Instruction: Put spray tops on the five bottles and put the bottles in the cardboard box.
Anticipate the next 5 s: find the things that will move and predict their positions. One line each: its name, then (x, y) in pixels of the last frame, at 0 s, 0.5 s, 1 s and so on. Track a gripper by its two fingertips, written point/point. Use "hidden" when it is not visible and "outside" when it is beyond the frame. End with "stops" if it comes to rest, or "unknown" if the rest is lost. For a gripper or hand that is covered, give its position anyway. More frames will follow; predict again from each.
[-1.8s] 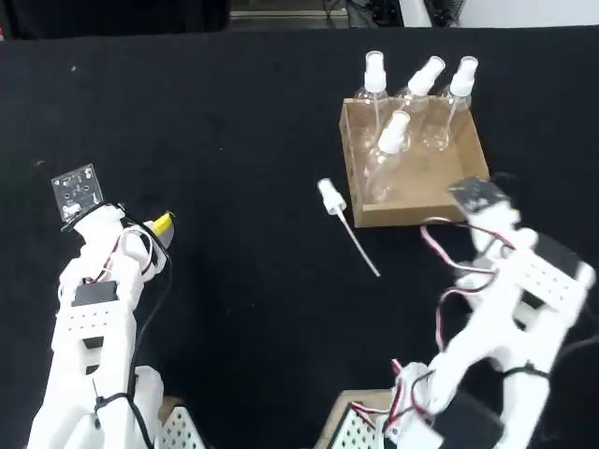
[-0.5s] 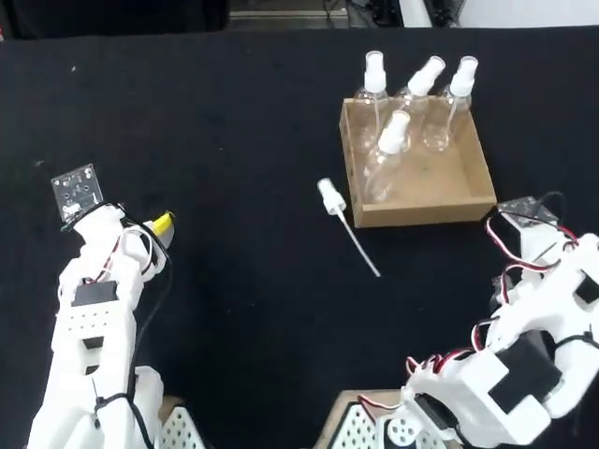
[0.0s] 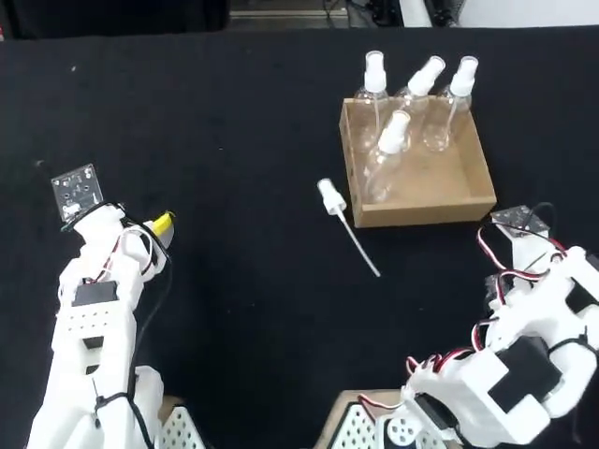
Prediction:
clear plastic bottle: (508, 316) (505, 313) (507, 302) (539, 318) (550, 329) (553, 330) (554, 330) stops
left gripper: (153, 226)/(172, 214) (162, 225)/(183, 215) (263, 264)/(293, 267) (312, 243)/(345, 248) (311, 206)/(348, 201) (309, 187)/(346, 177) (307, 192)/(340, 179) (304, 202)/(332, 185) (302, 211)/(324, 191) (304, 216)/(322, 198) (307, 219)/(320, 205)
right gripper: (489, 305)/(526, 303) (485, 304)/(522, 299) (487, 289)/(526, 290) (520, 307)/(558, 309) (533, 318)/(570, 322) (536, 319)/(572, 323) (538, 319)/(574, 323) stops

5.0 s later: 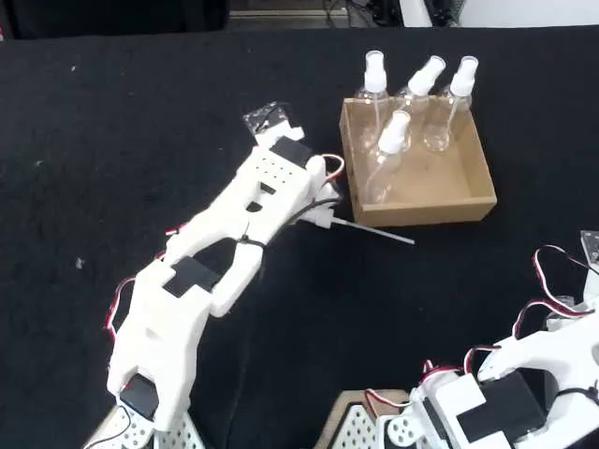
white spray top with tube: (343, 224) (322, 236) (301, 249) (268, 259) (216, 266) (164, 274) (154, 273) (155, 269) (155, 266) (156, 264) (154, 250)
clear plastic bottle: (558, 330) (561, 333) (564, 336) (536, 326) (464, 296) (392, 266) (367, 261) (353, 261) (339, 262) (336, 262) (330, 257)
left gripper: (307, 219)/(320, 205) (302, 225)/(317, 218) (296, 230)/(313, 231) (271, 237)/(289, 241) (216, 244)/(235, 247) (161, 251)/(180, 252) (151, 251)/(172, 253) (152, 250)/(176, 253) (153, 248)/(179, 253) (152, 248)/(181, 255) (149, 232)/(178, 239)
right gripper: (541, 318)/(577, 324) (544, 321)/(580, 327) (547, 325)/(583, 330) (520, 315)/(556, 319) (447, 285)/(485, 285) (375, 255)/(414, 252) (349, 250)/(388, 245) (335, 252)/(374, 245) (320, 254)/(359, 245) (317, 254)/(357, 245) (310, 250)/(351, 239)

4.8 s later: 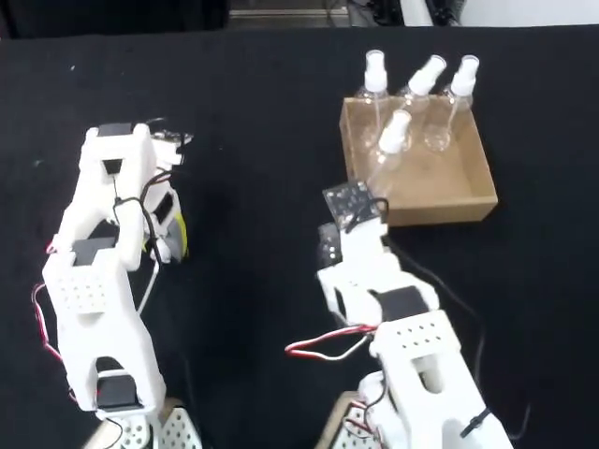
white spray top with tube: (156, 263) (150, 232) (144, 201) (171, 148) (257, 110) (282, 134) (292, 139) (302, 144) (310, 150) (313, 162) (315, 173)
clear plastic bottle: (336, 262) (321, 249) (306, 235) (298, 229) (299, 231) (300, 231) (303, 230) (306, 230) (309, 229) (312, 227) (315, 224)
left gripper: (152, 248)/(182, 256) (145, 209)/(172, 213) (138, 171)/(163, 171) (161, 107)/(191, 107) (239, 61)/(285, 66) (261, 88)/(310, 97) (274, 95)/(320, 104) (288, 103)/(330, 111) (295, 110)/(336, 117) (278, 111)/(326, 120) (261, 111)/(316, 122)
right gripper: (317, 254)/(357, 245) (299, 244)/(342, 230) (281, 234)/(328, 214) (269, 226)/(318, 203) (269, 223)/(317, 201) (270, 223)/(318, 200) (273, 222)/(321, 201) (276, 222)/(323, 202) (280, 221)/(327, 203) (283, 219)/(332, 202) (287, 218)/(337, 202)

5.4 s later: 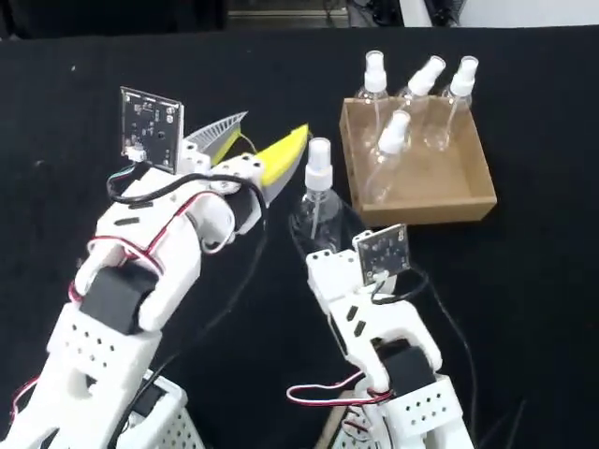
white spray top with tube: (317, 182) (318, 185) (320, 192) (323, 198) (324, 203) (324, 206) (367, 199) (466, 197) hidden hidden hidden
clear plastic bottle: (317, 223) (317, 223) (318, 223) (318, 223) (319, 227) (319, 231) (363, 227) (460, 227) (557, 227) (581, 220) (583, 221)
left gripper: (247, 112)/(308, 124) (262, 104)/(319, 115) (264, 118)/(319, 128) (264, 119)/(318, 134) (220, 129)/(274, 143) (179, 171)/(230, 171) (174, 197)/(220, 189) (170, 206)/(214, 193) stops
right gripper: (290, 216)/(341, 201) (290, 216)/(341, 201) (291, 216)/(341, 201) (291, 217)/(342, 202) (292, 221)/(343, 207) (292, 226)/(343, 211) (335, 221)/(389, 209) (431, 215)/(486, 214) (533, 212)/(579, 226) (567, 201)/(597, 224) (572, 201)/(597, 226)

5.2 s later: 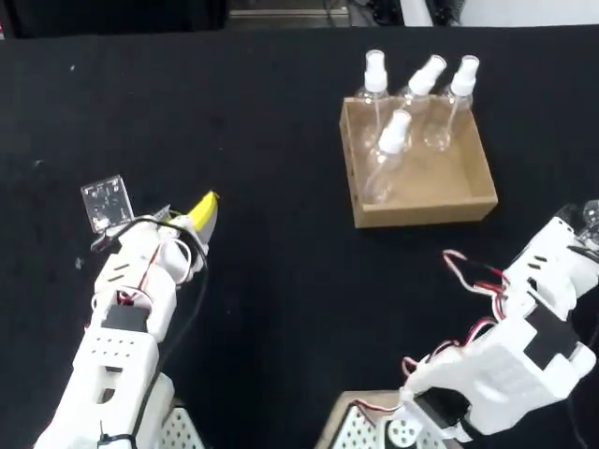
white spray top with tube: hidden hidden hidden hidden hidden hidden hidden hidden hidden (592, 200) (573, 183)
clear plastic bottle: (583, 224) (584, 226) (585, 226) (585, 226) (585, 226) (585, 226) (585, 226) (585, 226) (580, 224) (576, 219) (557, 200)
right gripper: (571, 205)/(597, 230) (570, 209)/(597, 235) (568, 213)/(597, 240) (566, 218)/(597, 244) (586, 207)/(597, 243) (589, 207)/(597, 240) (572, 210)/(597, 231) (572, 210)/(597, 231) (568, 207)/(597, 226) (565, 199)/(597, 220) (542, 176)/(583, 195)

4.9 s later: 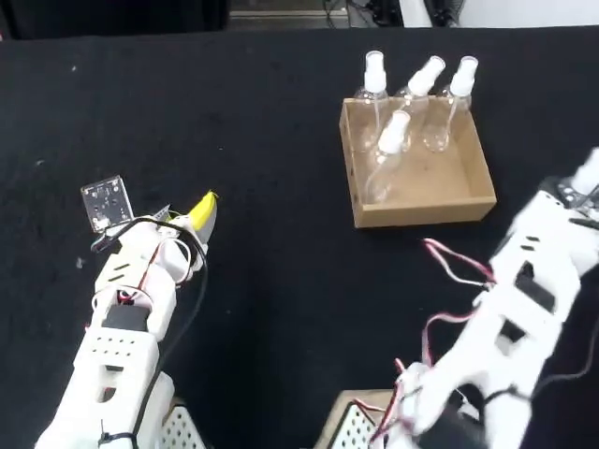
white spray top with tube: (581, 185) (540, 172) (499, 158) (467, 148) (469, 151) (472, 154) (474, 157) stops
clear plastic bottle: (564, 202) (527, 190) (489, 179) (459, 170) (459, 172) (461, 174) stops
left gripper: (169, 205)/(212, 192) (169, 205)/(212, 192) (169, 205)/(212, 192) (169, 205)/(212, 192) (169, 205)/(212, 192) (169, 205)/(212, 192) (169, 205)/(212, 192) (169, 205)/(212, 192) (169, 205)/(212, 192) (169, 200)/(199, 191) (169, 195)/(185, 190)
right gripper: (550, 178)/(591, 198) (511, 167)/(553, 184) (471, 156)/(515, 170) (440, 148)/(485, 158) (440, 151)/(486, 161) (441, 160)/(489, 169) (442, 168)/(492, 176) (441, 172)/(491, 183) (438, 188)/(489, 199) (435, 224)/(471, 231) (432, 259)/(454, 263)

